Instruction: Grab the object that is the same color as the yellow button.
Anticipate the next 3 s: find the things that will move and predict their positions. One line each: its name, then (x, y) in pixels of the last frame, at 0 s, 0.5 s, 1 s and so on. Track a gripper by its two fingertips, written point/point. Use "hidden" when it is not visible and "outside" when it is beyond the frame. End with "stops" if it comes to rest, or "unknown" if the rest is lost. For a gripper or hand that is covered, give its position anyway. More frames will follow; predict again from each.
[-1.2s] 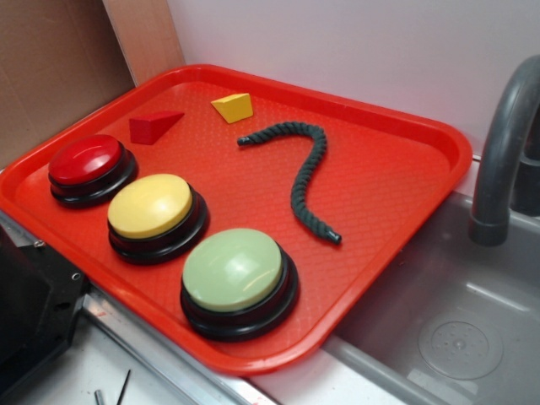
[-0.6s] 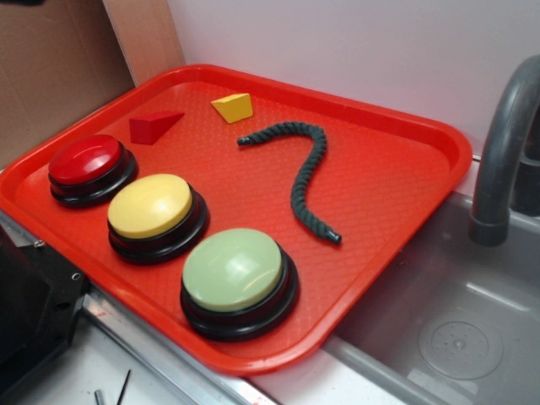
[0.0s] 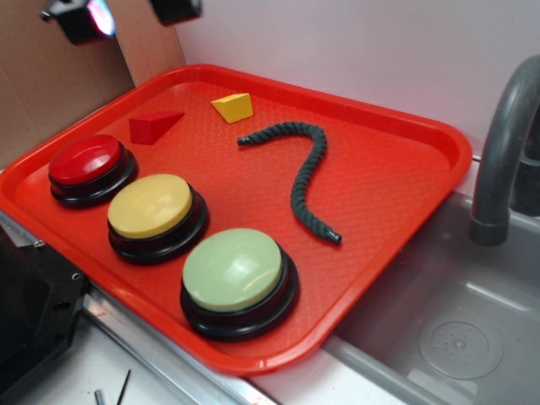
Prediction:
yellow wedge block: (234, 108) (234, 108) (234, 108) (232, 107) (229, 106) (208, 66) (173, 1)
robot's right gripper: (107, 40)/(177, 23) (177, 88)/(236, 67) (199, 101)/(251, 82) (204, 116)/(254, 100) (215, 117)/(253, 104) (202, 84)/(245, 79) (159, 6)/(203, 4)

